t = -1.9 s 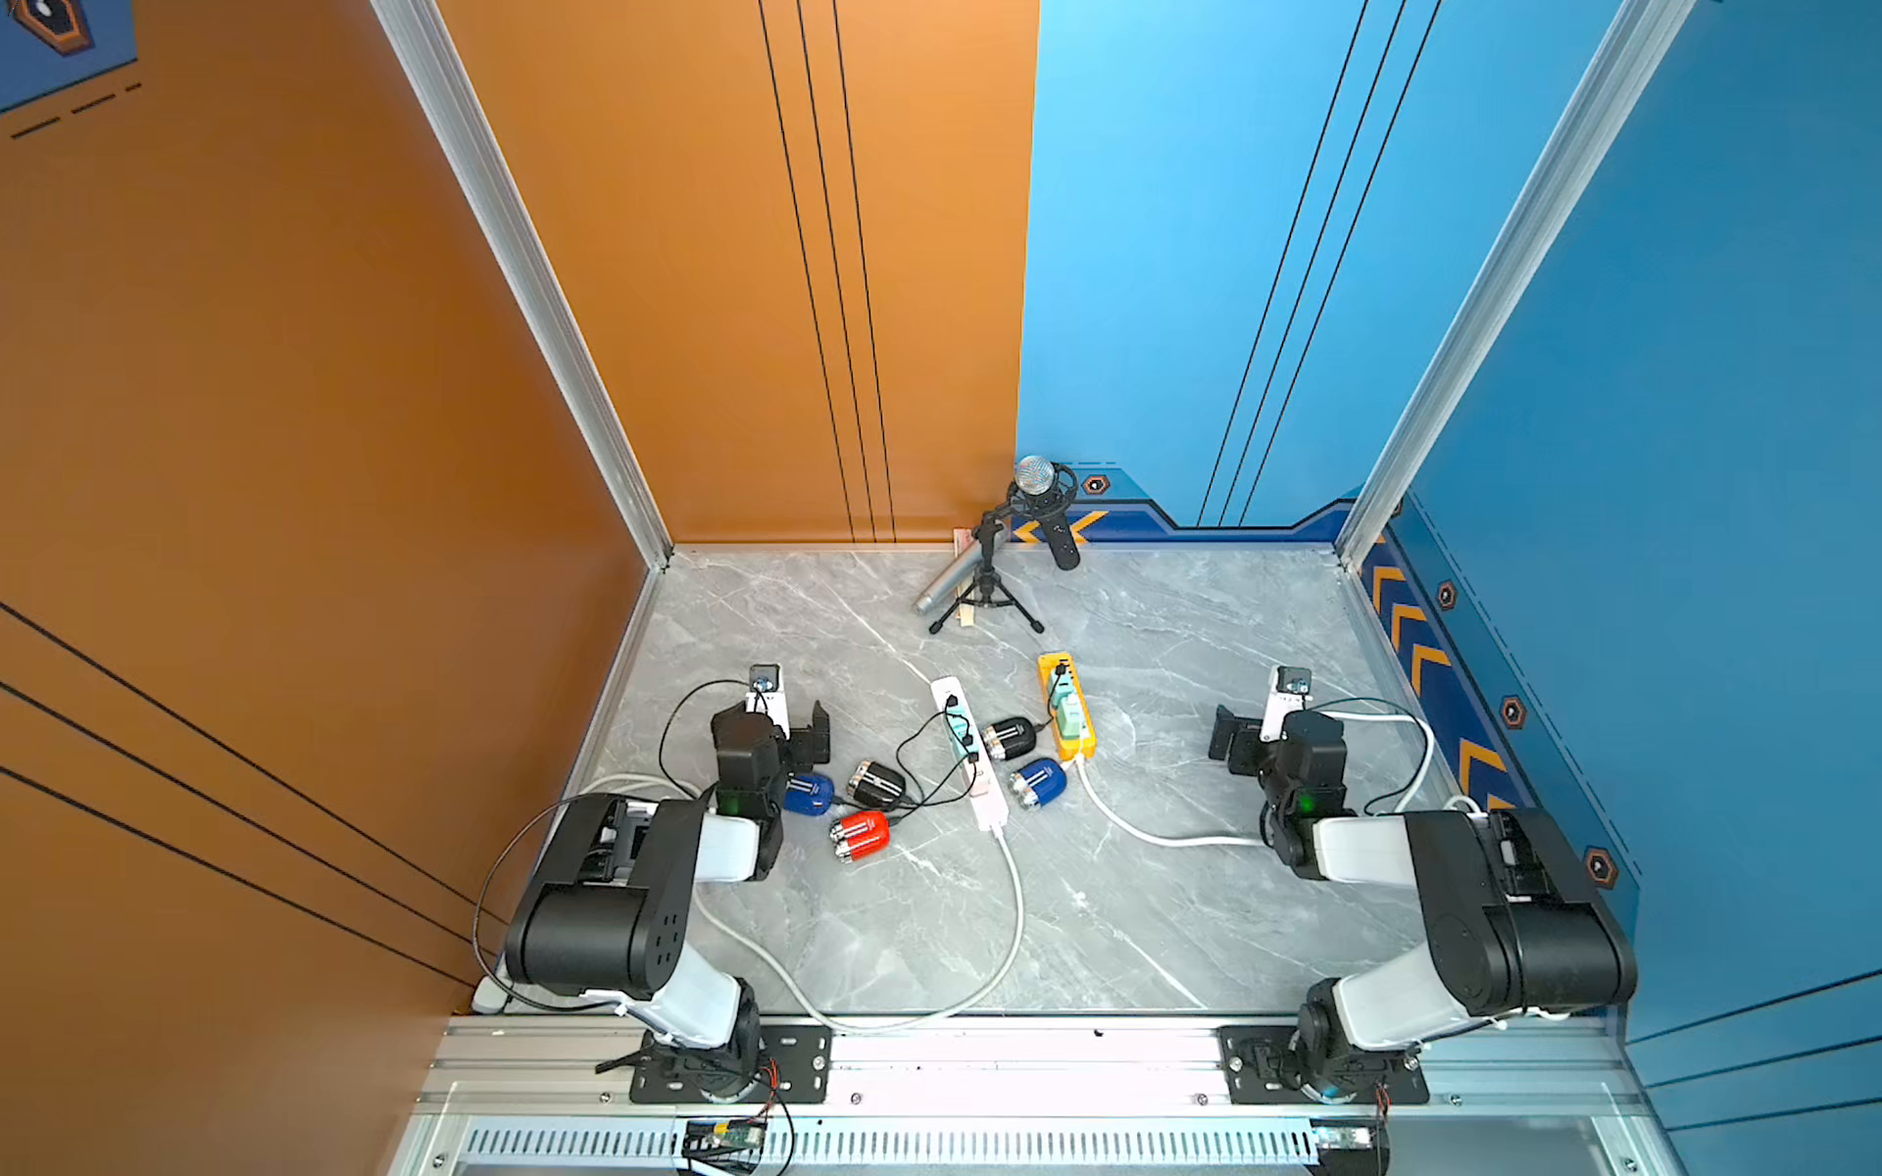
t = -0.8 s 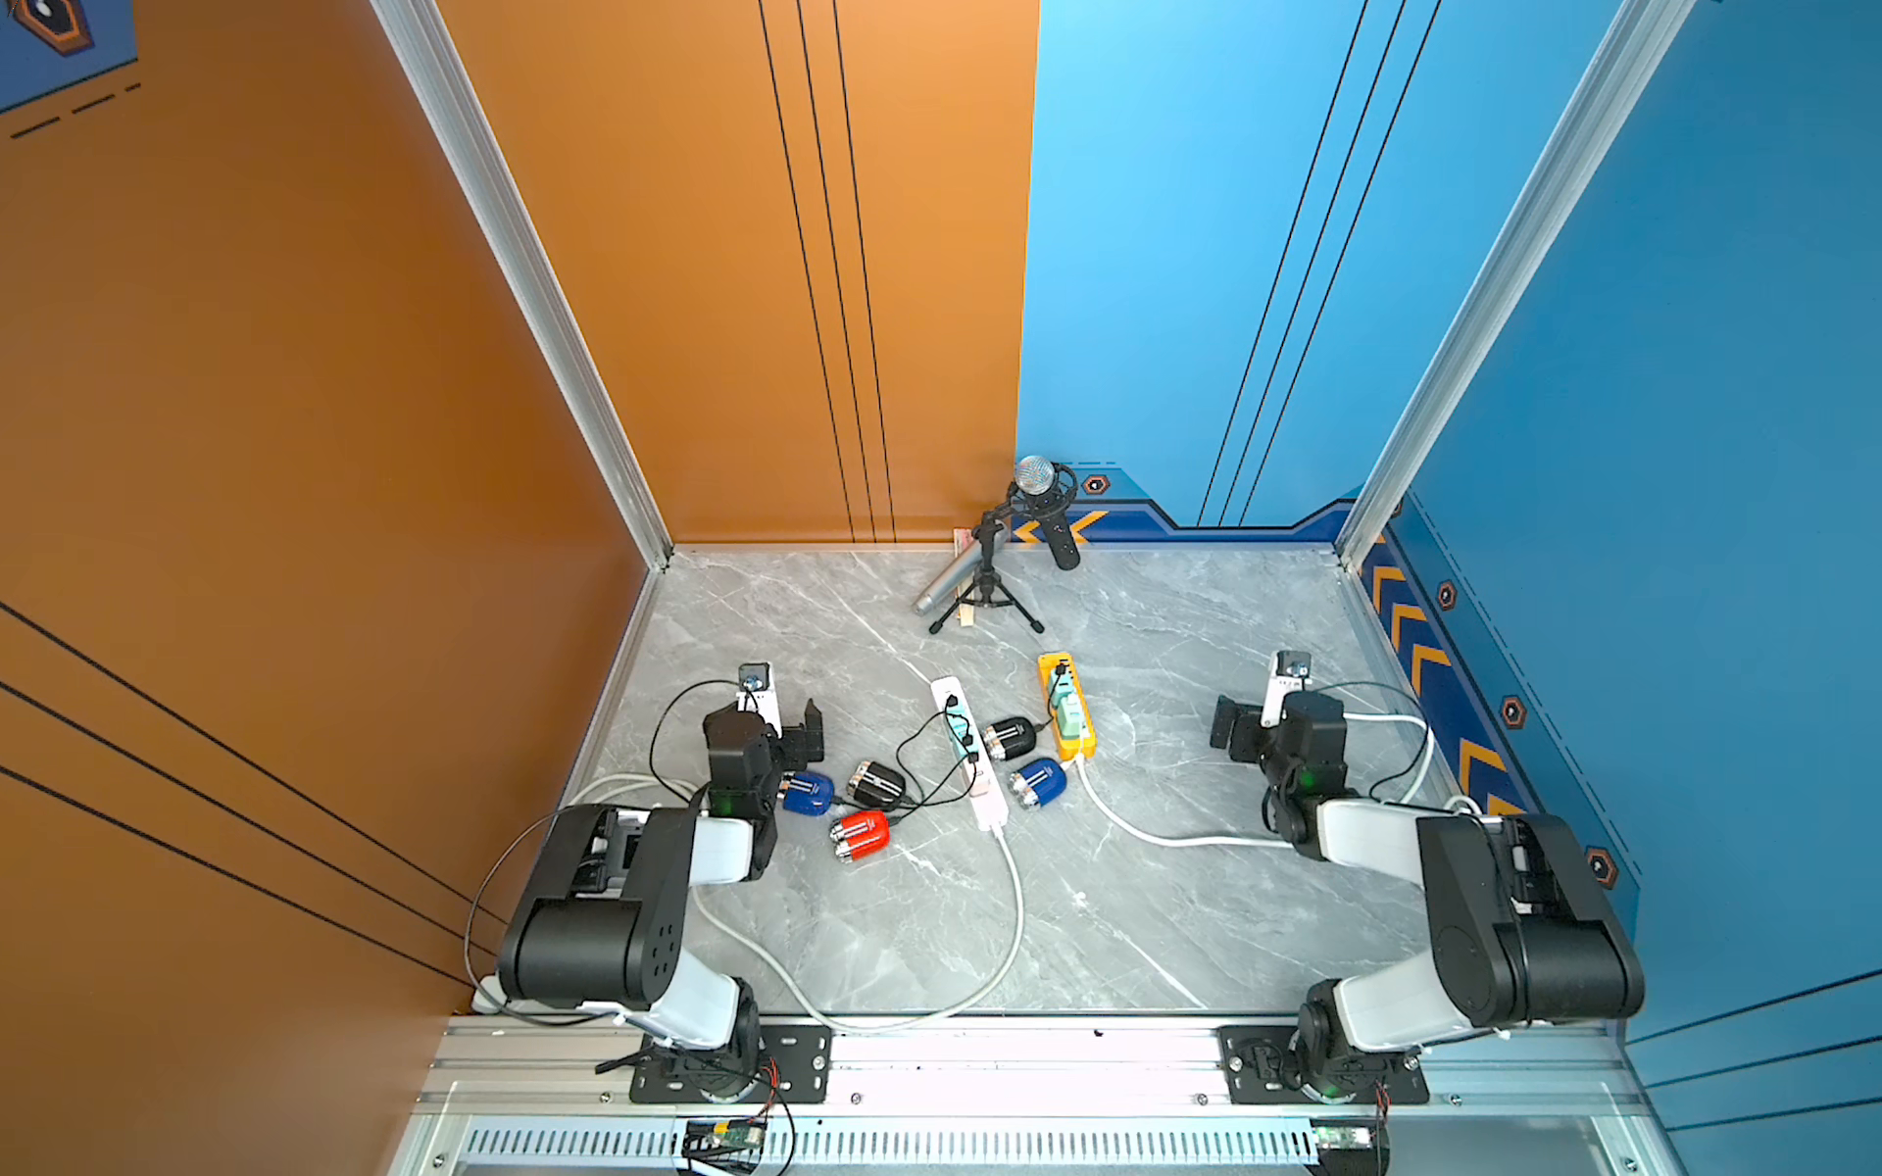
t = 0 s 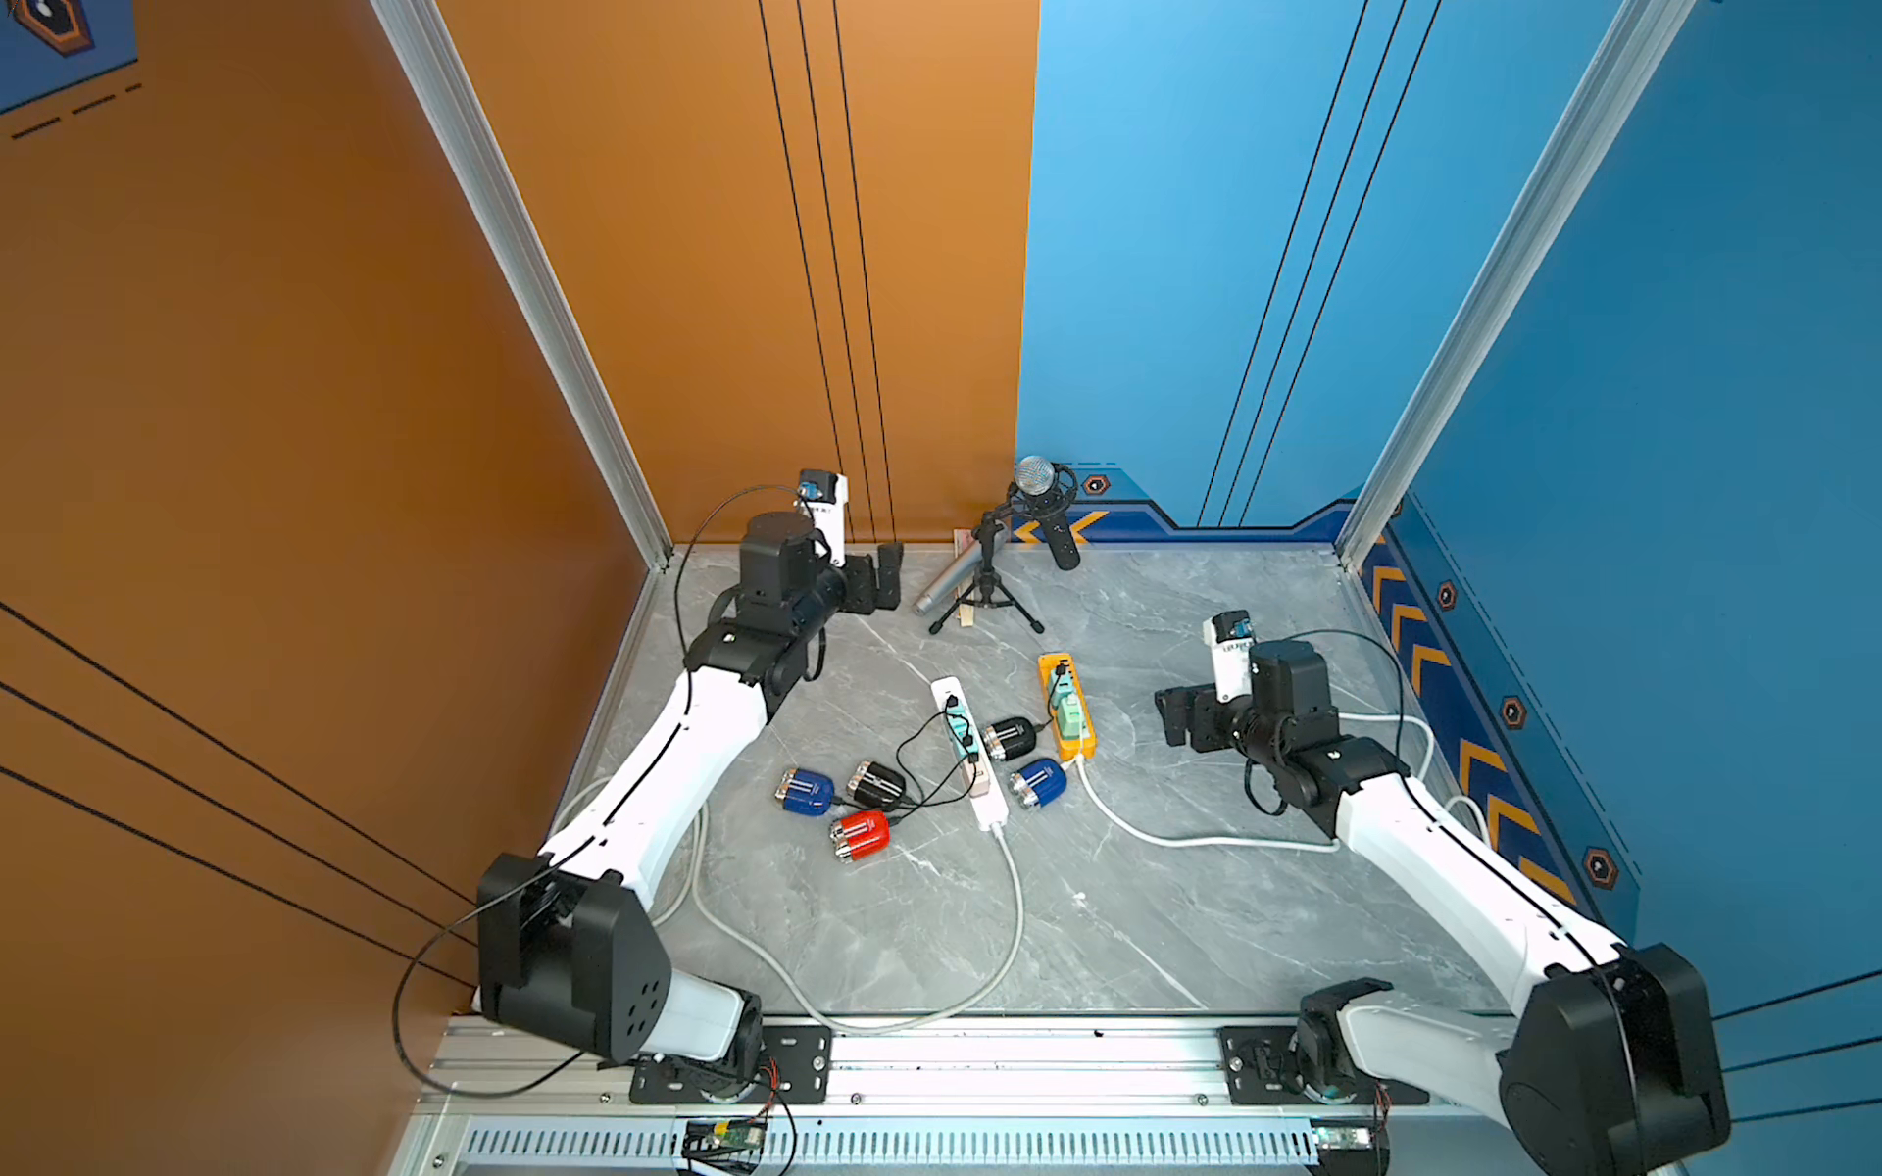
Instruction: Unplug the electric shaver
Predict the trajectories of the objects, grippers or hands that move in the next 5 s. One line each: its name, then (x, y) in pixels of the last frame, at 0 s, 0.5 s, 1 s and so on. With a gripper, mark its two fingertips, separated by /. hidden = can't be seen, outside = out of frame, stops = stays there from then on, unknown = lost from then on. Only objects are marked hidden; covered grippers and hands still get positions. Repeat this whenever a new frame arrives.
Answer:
robot's left gripper: (828, 542)/(902, 550) (958, 607)/(1022, 605) (976, 594)/(1039, 584) (975, 600)/(1038, 586) (987, 620)/(1049, 608) (988, 633)/(1051, 615) (969, 668)/(1030, 646) (979, 677)/(1038, 654) stops
robot's right gripper: (1157, 698)/(1225, 687) (1098, 755)/(1160, 735) (1066, 757)/(1122, 744) (1057, 744)/(1112, 733) (1078, 747)/(1123, 736) (1071, 747)/(1109, 733) (1063, 756)/(1093, 741) (1062, 762)/(1097, 743) (1062, 740)/(1101, 722) (1065, 722)/(1104, 709) (1063, 721)/(1096, 712)

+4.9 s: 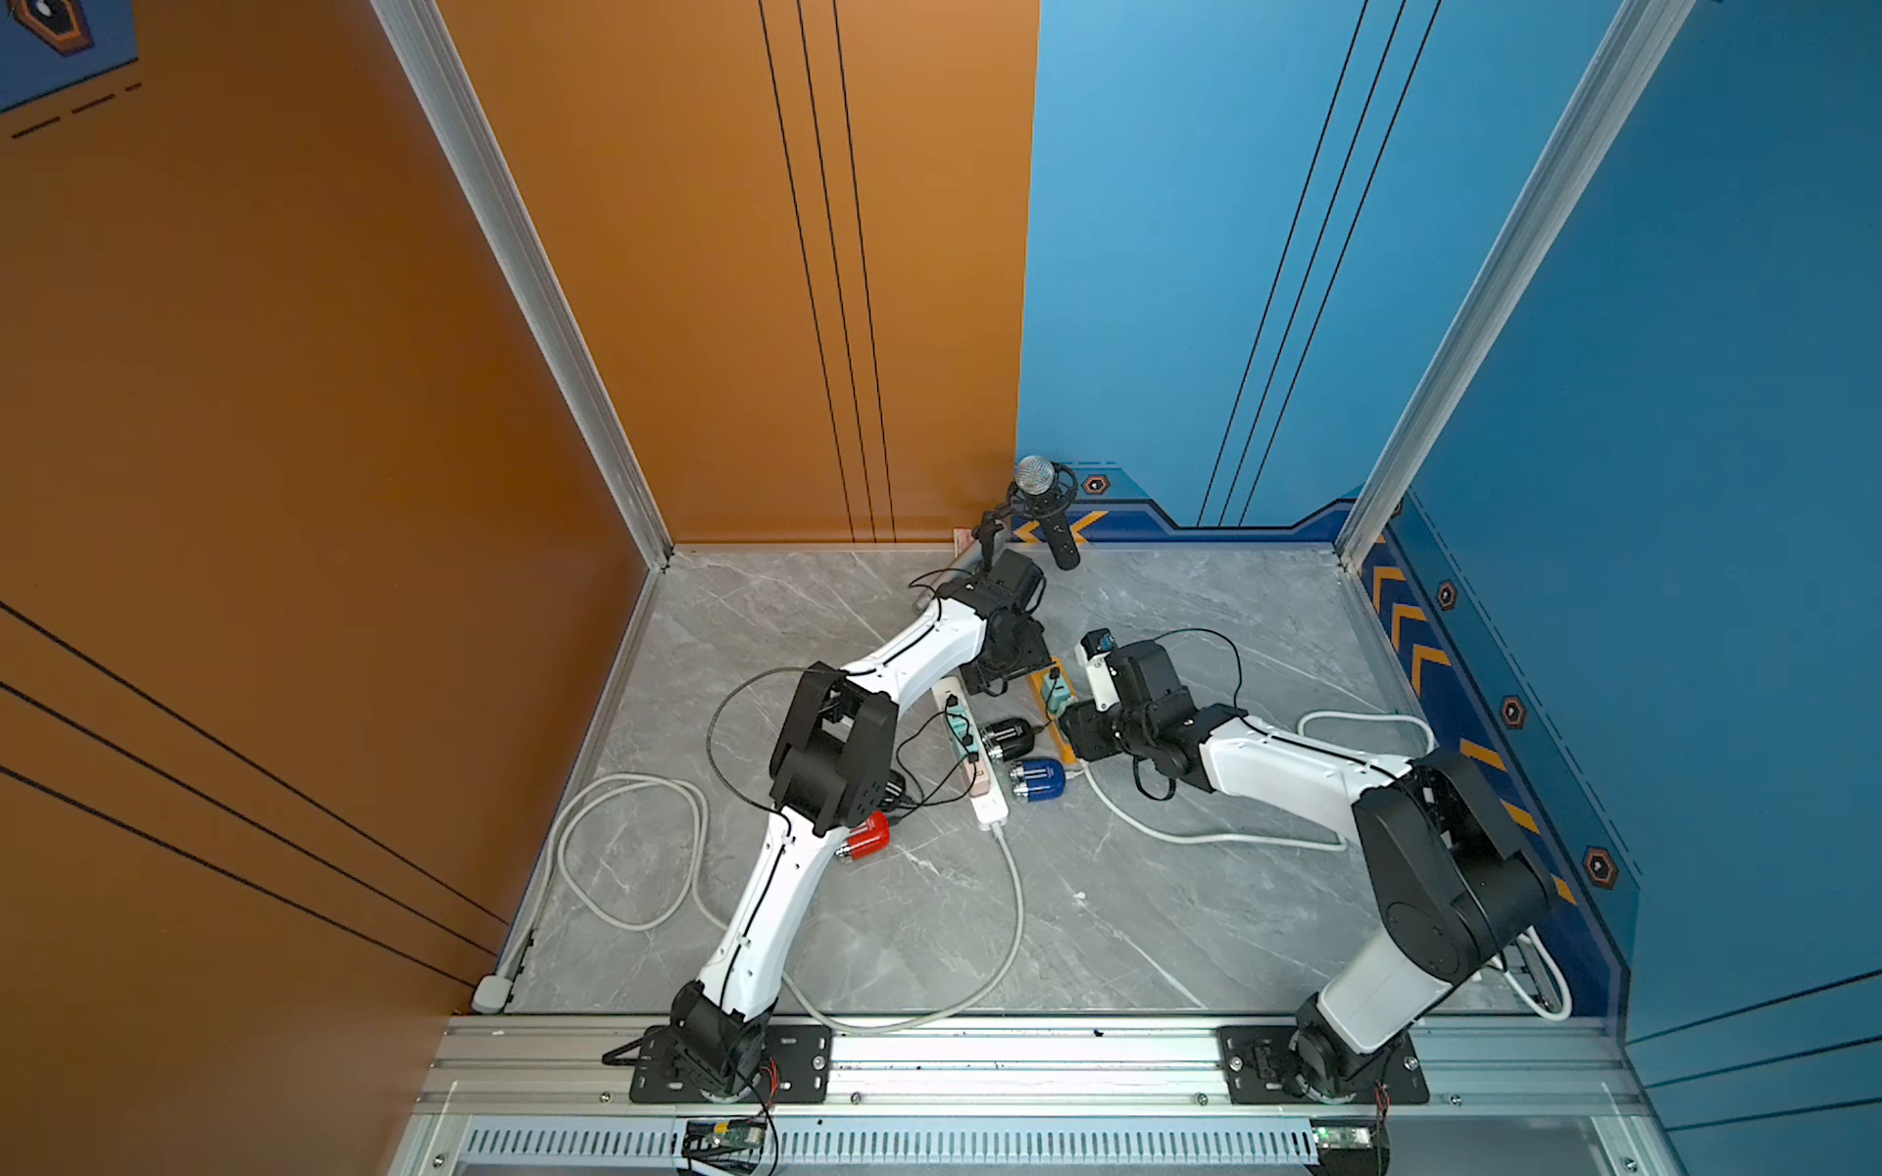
robot's right gripper: (1061, 723)/(1095, 713) (1063, 718)/(1084, 714) (1065, 716)/(1082, 712) (1066, 716)/(1083, 712) (1072, 714)/(1090, 710) (1071, 713)/(1088, 711) (1072, 713)/(1090, 707) (1084, 713)/(1102, 709) (1101, 759)/(1120, 756) (1124, 820)/(1144, 819) (1124, 838)/(1152, 839)

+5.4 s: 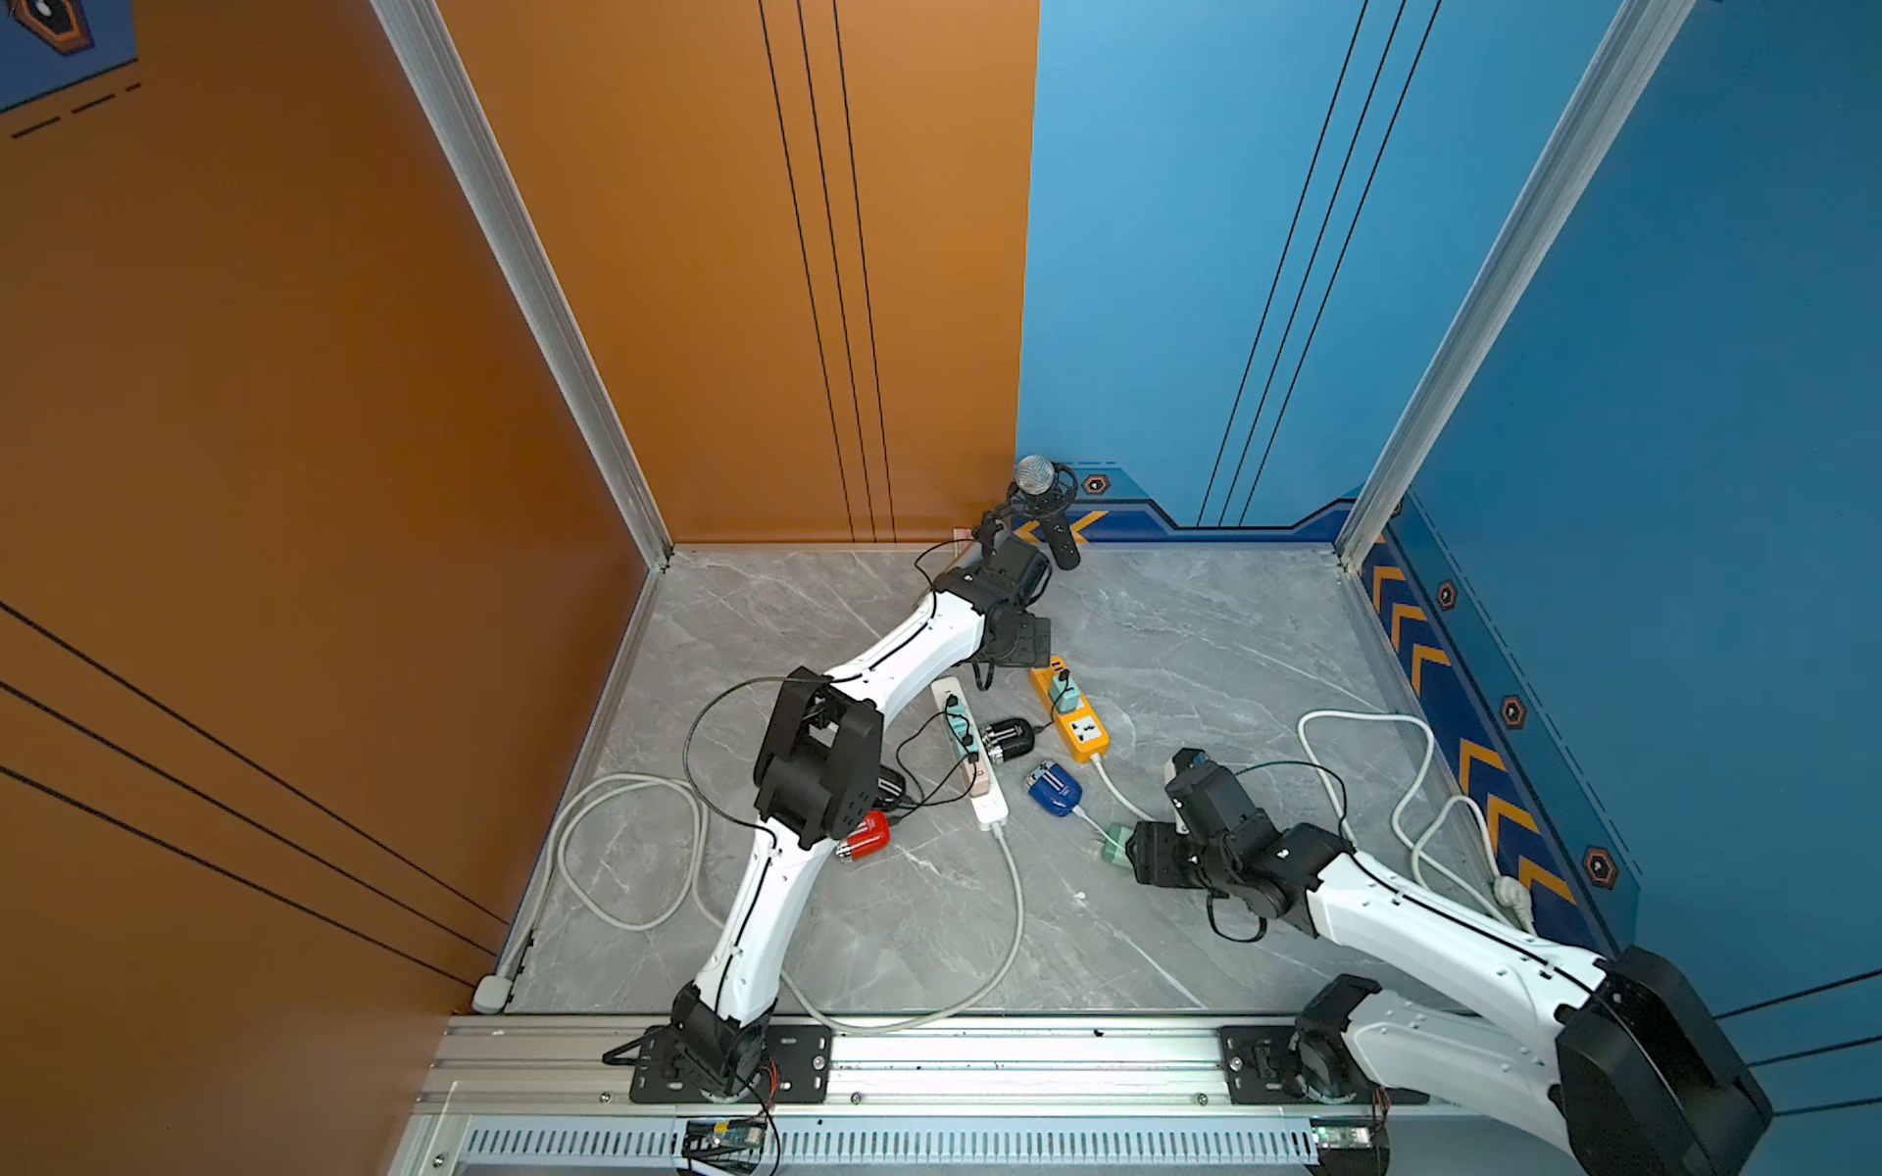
robot's left gripper: (971, 651)/(1036, 652) (963, 626)/(1031, 623) (924, 653)/(996, 639) (898, 656)/(971, 641) (887, 656)/(960, 642) (885, 655)/(959, 642) (898, 655)/(970, 644) (978, 687)/(1031, 685) (1056, 740)/(1092, 743) (1112, 760)/(1137, 764) (1127, 769)/(1147, 772)
robot's right gripper: (1128, 850)/(1178, 852) (1088, 810)/(1139, 796) (1064, 814)/(1112, 789) (1035, 806)/(1078, 776) (1023, 814)/(1061, 784) (1020, 806)/(1057, 778) (1032, 794)/(1065, 772) (1093, 746)/(1136, 743) (1122, 711)/(1164, 721) stops

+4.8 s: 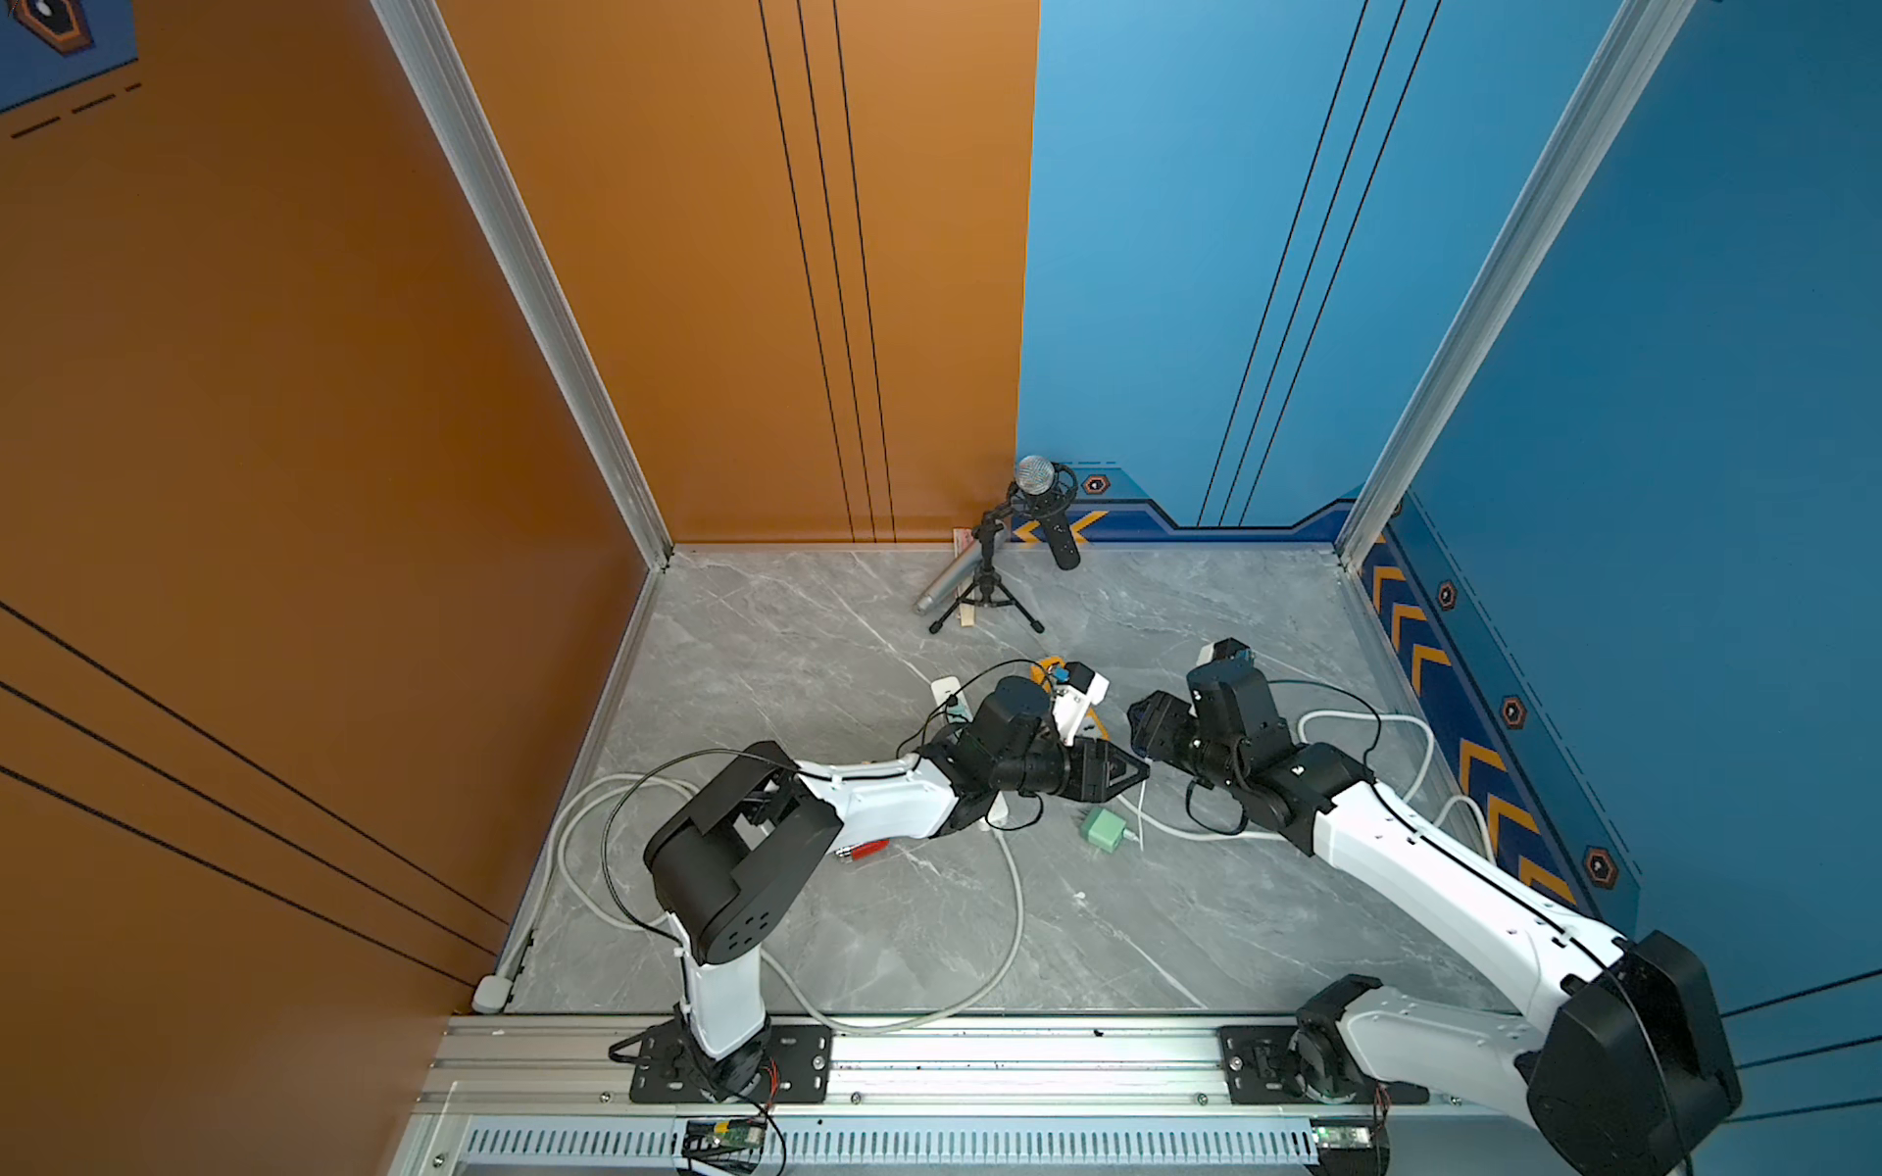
blue electric shaver: hidden (1159, 744) (1161, 744) (1162, 745) (1162, 749) (1162, 753) (1164, 753) (1166, 751) (1176, 744) (1196, 732) (1204, 735)
robot's right gripper: (1132, 712)/(1170, 730) (1136, 714)/(1172, 736) (1141, 715)/(1176, 739) (1145, 715)/(1180, 741) (1149, 720)/(1184, 746) (1147, 721)/(1181, 748) (1150, 719)/(1185, 747) (1156, 717)/(1190, 746) (1171, 711)/(1204, 742) (1191, 700)/(1225, 731) (1192, 715)/(1234, 736)

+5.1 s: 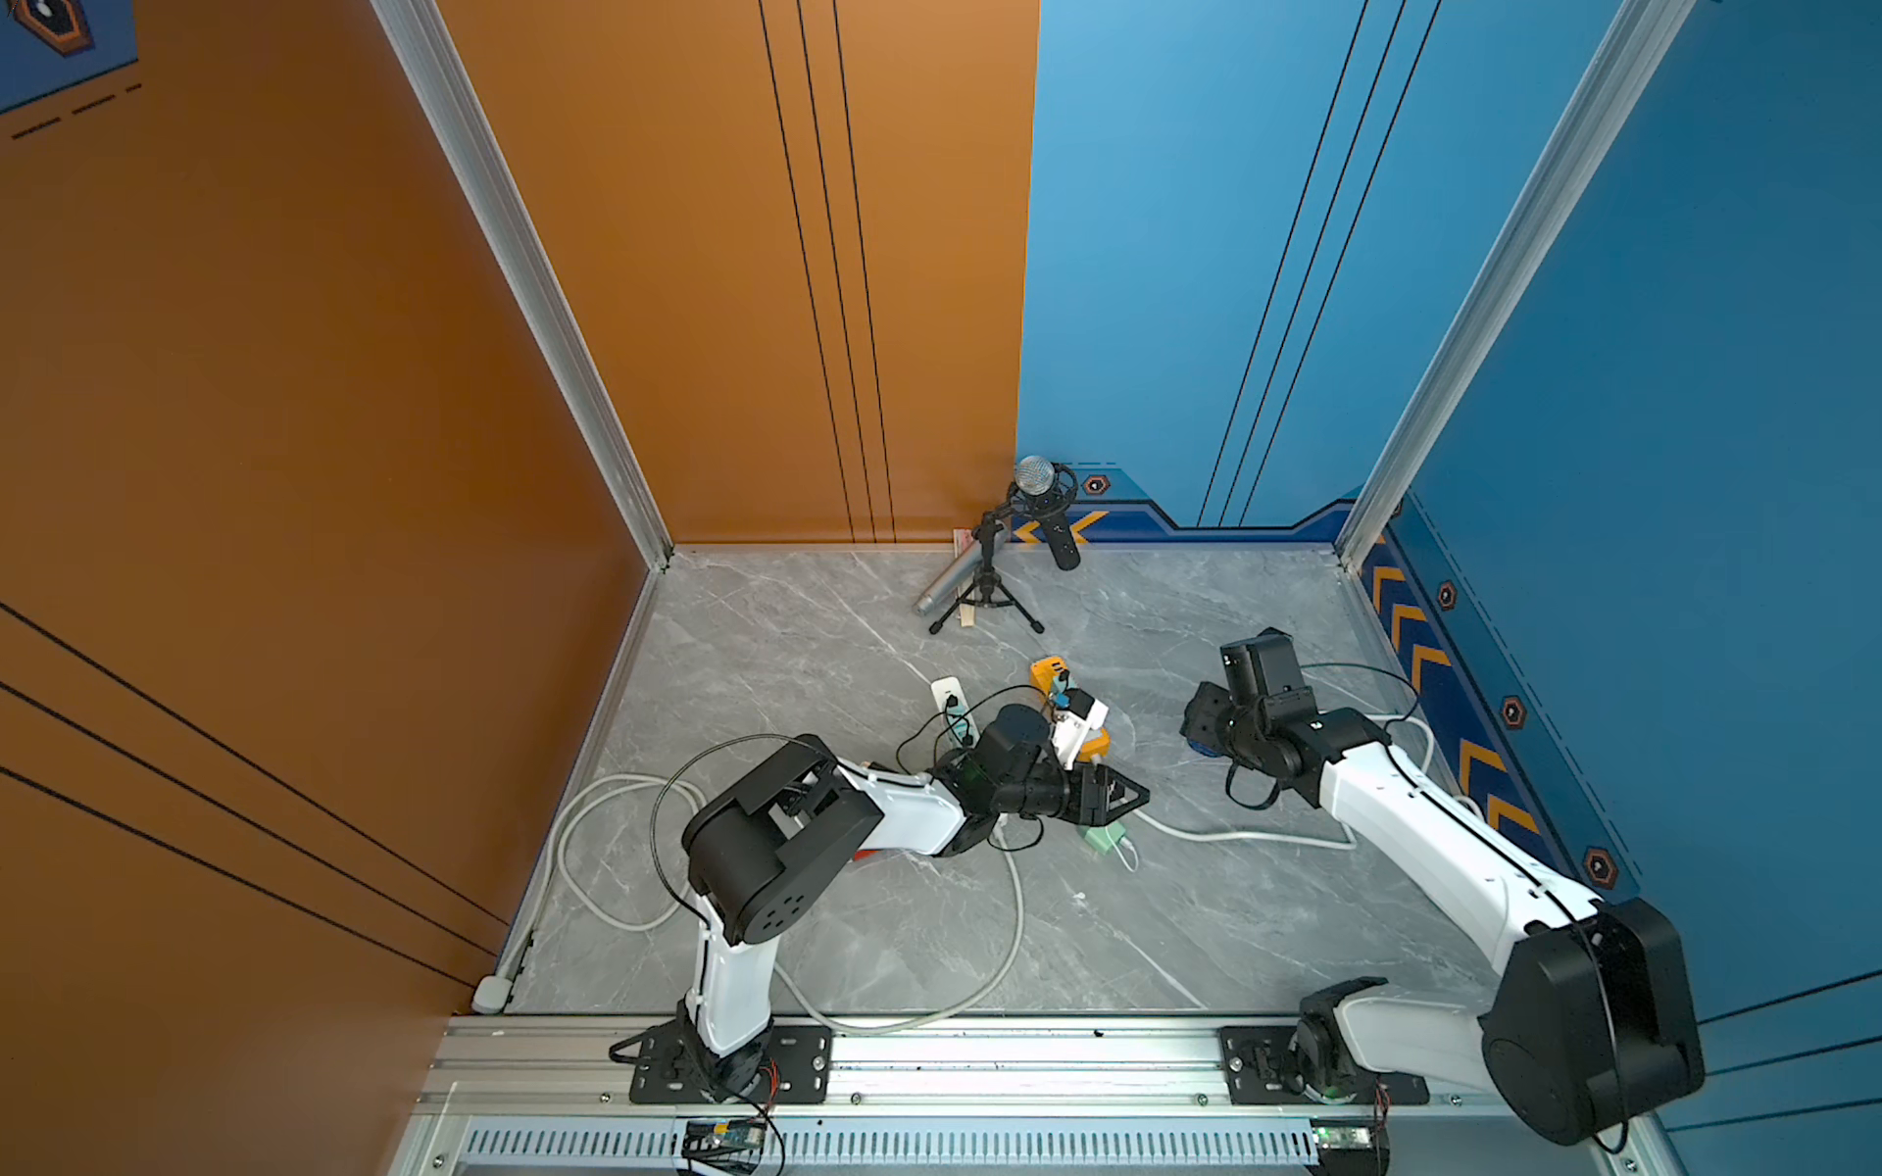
blue electric shaver: (1206, 735) (1188, 729) (1159, 689) (1128, 670) (1118, 670) (1120, 670) (1120, 670) (1120, 670) (1120, 670) hidden hidden
robot's left gripper: (1124, 792)/(1148, 797) (1094, 803)/(1139, 816) (1065, 761)/(1129, 790) (1005, 704)/(1077, 729) (948, 689)/(1024, 705) (933, 692)/(1009, 705) (888, 673)/(961, 673) (879, 676)/(949, 671) (876, 684)/(945, 678) (866, 686)/(934, 678) (820, 671)/(889, 654)
robot's right gripper: (1190, 710)/(1232, 729) (1165, 709)/(1207, 720) (1144, 673)/(1186, 677) (1095, 667)/(1133, 662) (1095, 670)/(1132, 663) (1094, 672)/(1146, 663) (1122, 661)/(1182, 650) (1111, 851)/(1164, 825) (1087, 851)/(1128, 829) (1077, 816)/(1104, 802) (1023, 649)/(1053, 638)

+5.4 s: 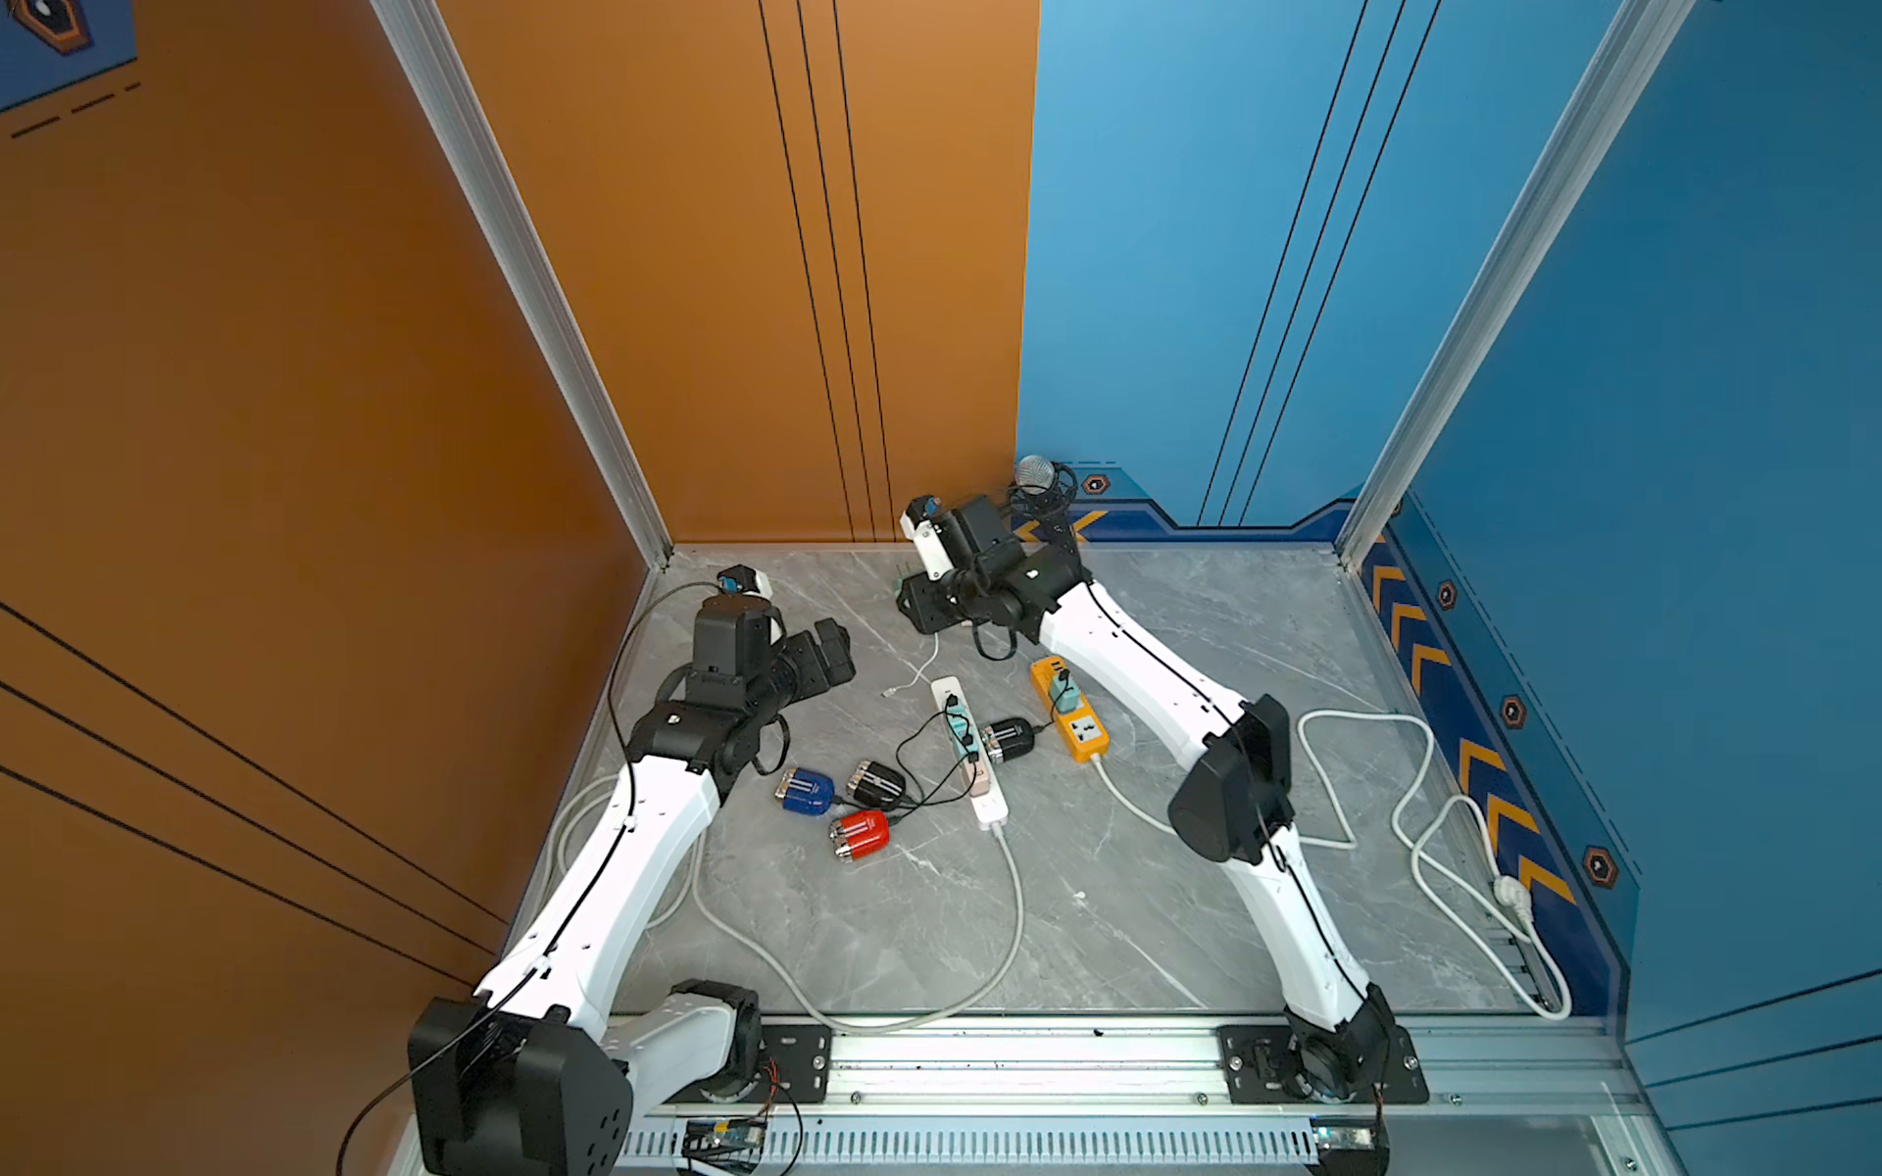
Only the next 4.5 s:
robot's left gripper: (775, 660)/(845, 636) (757, 683)/(826, 656) (754, 700)/(824, 674) (753, 720)/(821, 691) (754, 701)/(824, 672) (868, 641)/(938, 629) (975, 641)/(1036, 628) stops
robot's right gripper: (900, 604)/(927, 593) (851, 685)/(877, 673) (859, 692)/(885, 680) (851, 686)/(887, 670) (866, 618)/(912, 601) (1045, 620)/(1098, 607) (1104, 713)/(1151, 706) (1076, 733)/(1121, 726) (1068, 726)/(1104, 720) (1071, 748)/(1105, 743)

